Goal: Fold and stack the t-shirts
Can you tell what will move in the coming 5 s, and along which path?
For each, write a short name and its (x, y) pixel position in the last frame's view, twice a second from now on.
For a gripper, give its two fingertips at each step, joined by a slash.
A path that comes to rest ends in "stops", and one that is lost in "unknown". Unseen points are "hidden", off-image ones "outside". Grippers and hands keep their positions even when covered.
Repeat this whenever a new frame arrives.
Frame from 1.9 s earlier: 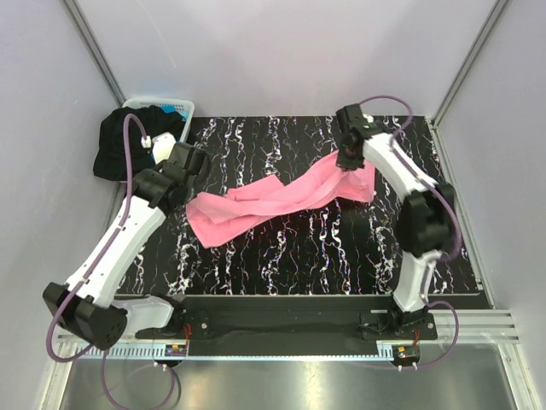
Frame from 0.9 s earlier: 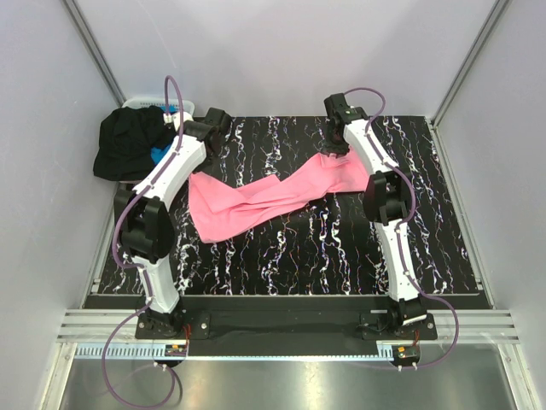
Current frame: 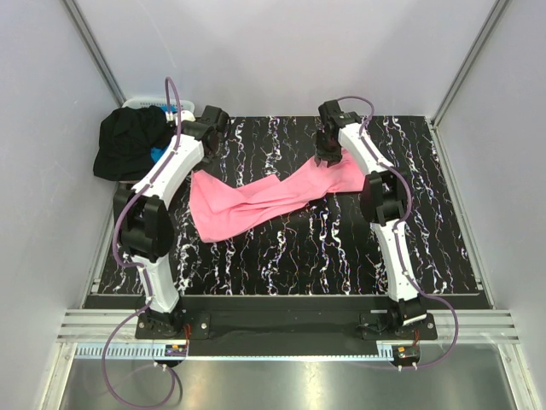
pink t-shirt: (273, 196) (275, 193) (275, 193) (274, 194) (276, 194) (288, 197) (301, 201) (314, 205) (285, 203) (257, 199) (243, 191)
robot's left gripper: (194, 166)/(194, 166) (195, 171)/(195, 171) (195, 172)/(195, 172) (190, 173)/(190, 173) (189, 183)/(189, 183) (212, 184)/(212, 184) (184, 180)/(184, 180) (155, 163)/(155, 163) (129, 121)/(129, 121) (130, 83)/(130, 83) (64, 121)/(64, 121)
robot's right gripper: (319, 165)/(327, 166) (320, 163)/(328, 163) (325, 162)/(325, 162) (336, 155)/(336, 155) (355, 157)/(355, 157) (367, 166)/(367, 166) (405, 150)/(405, 150) (422, 148)/(422, 148) (415, 139)/(415, 139) (411, 141)/(411, 141) (442, 151)/(442, 151)

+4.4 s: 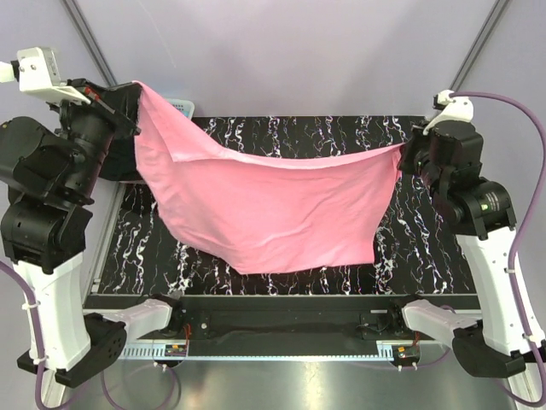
pink t-shirt: (260, 201) (247, 193) (253, 206) (275, 182) (261, 150) (268, 187) (290, 207) (308, 195) (309, 181) stops
robot's left gripper: (134, 81)/(134, 81) (86, 115)/(86, 115) (90, 94)/(90, 94) (177, 60)/(177, 60) (102, 72)/(102, 72) (87, 108)/(87, 108) (190, 88)/(190, 88) (196, 135)/(218, 123) (200, 106)/(223, 93) (231, 198)/(255, 188) (250, 215)/(272, 206)
robot's right gripper: (404, 146)/(404, 146) (436, 146)/(436, 146) (428, 135)/(428, 135) (395, 116)/(395, 116) (427, 117)/(427, 117) (445, 131)/(445, 131) (397, 111)/(397, 111) (364, 108)/(374, 113) (363, 117)/(376, 124) (371, 163)/(384, 169) (368, 188)/(377, 193)

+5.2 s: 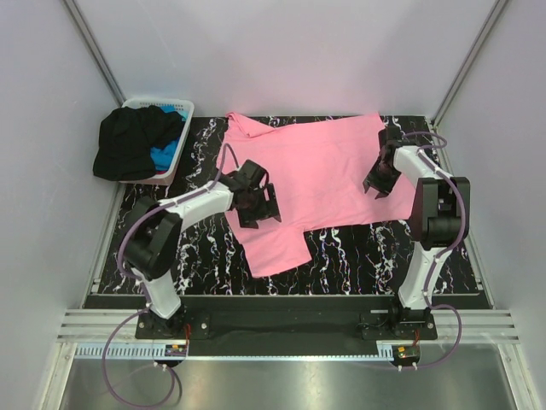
pink t-shirt: (309, 181) (309, 181) (307, 186) (301, 204) (297, 211) stops
robot's left gripper: (258, 226)/(279, 219) (253, 231)/(274, 225) (246, 240)/(267, 234) (225, 262)/(247, 254) (209, 256)/(233, 248) (209, 194)/(230, 182) (235, 152)/(245, 144) (227, 129)/(238, 118) (226, 135)/(236, 121) (220, 130)/(229, 119) (220, 129)/(230, 116)
robot's right gripper: (368, 192)/(376, 197) (369, 194)/(377, 199) (361, 209)/(369, 215) (359, 234)/(366, 239) (359, 221)/(366, 227) (351, 153)/(360, 160) (341, 137)/(349, 143) (339, 139)/(347, 145) (336, 139)/(344, 145) stops

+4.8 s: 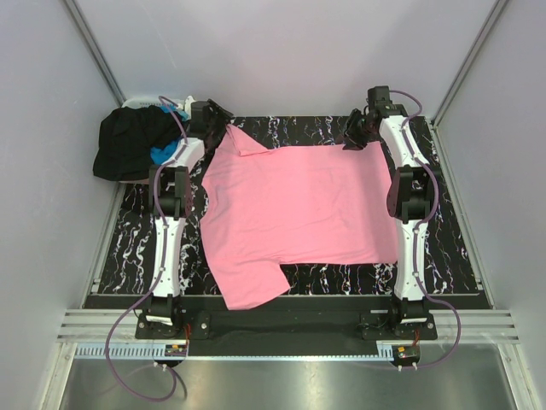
robot's left gripper: (220, 127)/(229, 114) (221, 130)/(230, 117) (227, 132)/(232, 125) (229, 129)/(229, 129) (231, 129)/(231, 129) (230, 118)/(230, 118) (223, 124)/(223, 124) (233, 134)/(233, 134) (237, 136)/(237, 136) stops
robot's right gripper: (335, 142)/(343, 148) (335, 142)/(343, 148) (335, 139)/(343, 145) (335, 139)/(342, 145) (335, 139)/(342, 145) (336, 141)/(344, 147) (349, 142)/(357, 148) (363, 141)/(372, 147) (377, 136)/(387, 141) (377, 138)/(386, 143) (372, 137)/(380, 143)

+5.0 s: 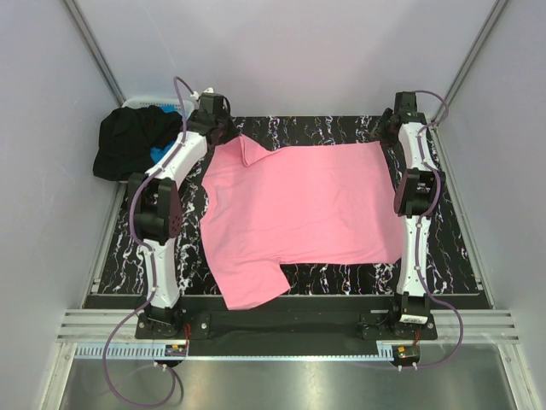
robot's left gripper: (239, 133)/(239, 133) (238, 130)/(238, 130) (238, 131)/(238, 131) (238, 134)/(238, 134) (238, 135)/(238, 135) (239, 135)/(239, 135) (243, 140)/(243, 140) (242, 142)/(242, 142) (239, 140)/(239, 140) (235, 140)/(235, 140) (228, 157)/(228, 157)
robot's right gripper: (372, 137)/(380, 143) (372, 141)/(381, 147) (375, 144)/(378, 147) (377, 148)/(377, 148) (371, 142)/(383, 149) (370, 141)/(383, 149) (377, 151)/(377, 152) (377, 152)/(377, 152) (383, 145)/(383, 145) (381, 146)/(381, 146) (373, 169)/(373, 169)

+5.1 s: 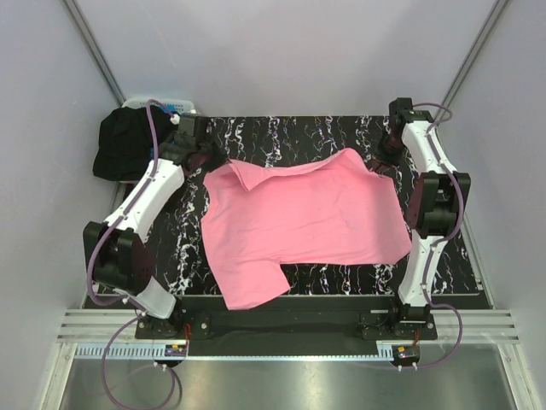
robot's left gripper: (228, 160)/(228, 160) (222, 180)/(222, 180) (215, 201)/(228, 191) (224, 206)/(231, 201) (248, 216)/(256, 211) (253, 223)/(262, 219) (246, 201)/(255, 198) (228, 205)/(234, 202) (224, 199)/(230, 196) (224, 191)/(230, 187) (226, 175)/(233, 168)
robot's right gripper: (374, 171)/(374, 171) (388, 195)/(388, 195) (387, 194)/(394, 198) (368, 190)/(374, 193) (359, 194)/(365, 197) (380, 208)/(386, 212) (376, 196)/(381, 199) (365, 202)/(371, 205) (361, 196)/(368, 200) (356, 184)/(368, 189) (352, 173)/(363, 178)

